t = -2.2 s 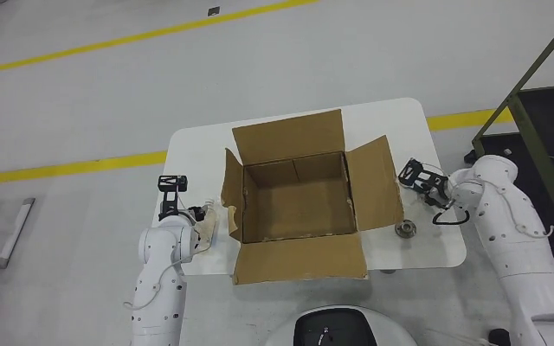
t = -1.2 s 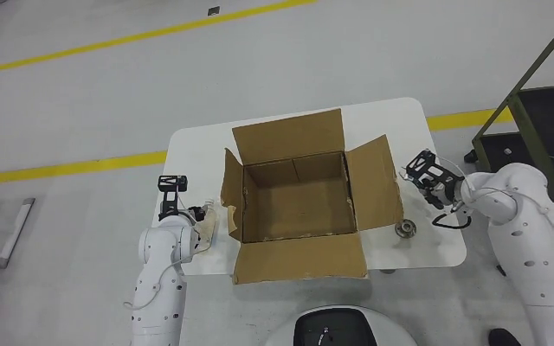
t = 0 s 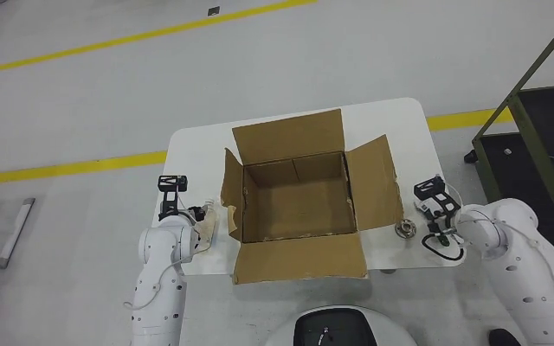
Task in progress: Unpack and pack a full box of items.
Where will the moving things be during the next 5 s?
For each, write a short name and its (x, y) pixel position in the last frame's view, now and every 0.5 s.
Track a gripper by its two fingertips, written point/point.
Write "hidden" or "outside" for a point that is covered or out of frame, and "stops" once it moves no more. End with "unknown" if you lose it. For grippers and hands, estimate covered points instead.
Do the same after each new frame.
robot's left gripper: (161, 209)/(209, 208) (161, 209)/(209, 208) (161, 209)/(209, 208) (161, 209)/(209, 208) (161, 209)/(209, 209) (162, 222)/(204, 238) (171, 227)/(212, 243) (176, 227)/(216, 238) (183, 227)/(221, 238) (194, 234)/(214, 239) (189, 225)/(209, 230)
robot's right gripper: (429, 225)/(440, 221) (422, 195)/(429, 191) (434, 170)/(434, 170) (421, 133)/(421, 133) (392, 135)/(396, 133) (394, 135)/(394, 134) (394, 135)/(394, 134) (394, 135)/(394, 134) (394, 135)/(394, 134) (394, 135)/(394, 134) (385, 142)/(418, 128)

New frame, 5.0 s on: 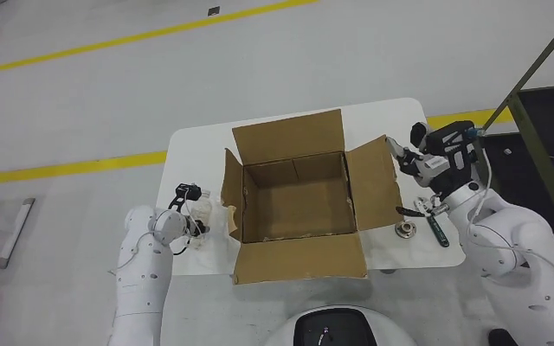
clear plastic bottle: (200, 220) (192, 209) (188, 201) (182, 187) (207, 178) (212, 175) (222, 168) (266, 197) (265, 200) (264, 202) (262, 205)
robot's left gripper: (189, 225)/(209, 230) (180, 212)/(202, 218) (180, 213)/(202, 218) (172, 196)/(196, 201) (204, 181)/(227, 193) (204, 181)/(227, 194) (214, 163)/(237, 179) (258, 198)/(276, 216) (263, 199)/(281, 216) (257, 210)/(277, 215) (257, 211)/(277, 216)
robot's right gripper: (385, 142)/(418, 128) (373, 175)/(419, 157) (363, 179)/(380, 173) (370, 171)/(371, 171) stops

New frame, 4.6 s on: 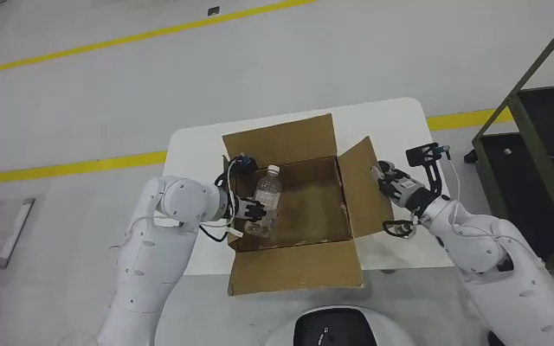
clear plastic bottle: (264, 202) (262, 206) (260, 209) (263, 213) (268, 221) stops
robot's left gripper: (257, 210)/(277, 215) (256, 213)/(276, 215) (253, 219)/(273, 216) (255, 221)/(276, 219) (245, 220)/(286, 218) (226, 200)/(269, 199) (205, 190)/(247, 185) (183, 182)/(230, 178) stops
robot's right gripper: (371, 169)/(372, 168) (371, 168)/(371, 168) (371, 168)/(372, 168) (372, 169)/(372, 169) (376, 169)/(376, 169) (379, 171)/(379, 171) (369, 171)/(387, 168) (394, 145)/(443, 131) (429, 159)/(446, 155) (448, 190)/(448, 190) (441, 211)/(442, 211)

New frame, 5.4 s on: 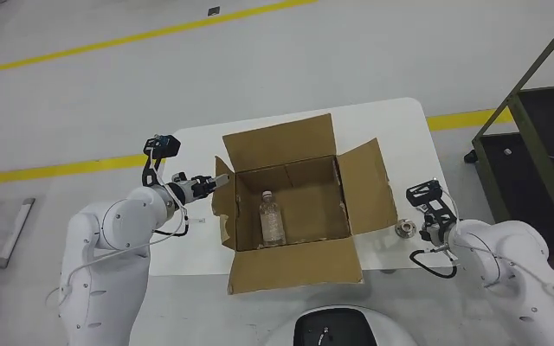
round metal flange: (405, 228) (405, 228) (405, 228) (405, 228) (405, 228) (405, 228) (405, 228) (406, 224) (408, 190) (386, 193) (370, 189)
robot's right gripper: (426, 226)/(427, 226) (416, 226)/(417, 226) (399, 231)/(420, 223) (396, 230)/(418, 222) (395, 232)/(417, 225) (396, 229)/(417, 222) (397, 231)/(418, 224) (403, 225)/(409, 223) (409, 186)/(415, 184) (379, 197)/(383, 193) (373, 194)/(377, 190)

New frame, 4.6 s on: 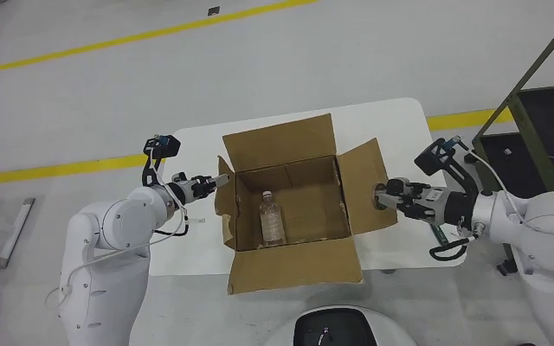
round metal flange: (381, 196) (367, 188) (316, 190) (306, 201) (301, 210) (298, 219) stops
robot's right gripper: (379, 197)/(384, 193) (365, 188)/(370, 185) (315, 191)/(319, 186) (306, 200)/(310, 195) (297, 211)/(300, 206) (294, 219)/(297, 214) (287, 223)/(301, 205) (286, 155)/(287, 154) (381, 165)/(381, 165) (422, 226)/(422, 226) (422, 222)/(422, 222)

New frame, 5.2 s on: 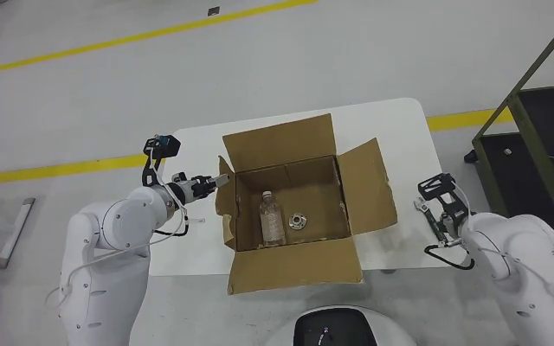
green-handled adjustable wrench: (432, 221) (432, 221) (432, 221) (432, 221) (432, 221) (432, 221) (433, 219) (432, 201) (409, 163) (332, 171) (317, 195)
robot's right gripper: (444, 216)/(447, 215) (437, 228)/(467, 217) (430, 232)/(462, 220) (430, 230)/(454, 221) (427, 232)/(450, 223) (428, 232)/(449, 223) (432, 230)/(443, 226) (433, 205)/(434, 205) (409, 173)/(410, 173) (331, 179)/(333, 179) (318, 201)/(320, 201)

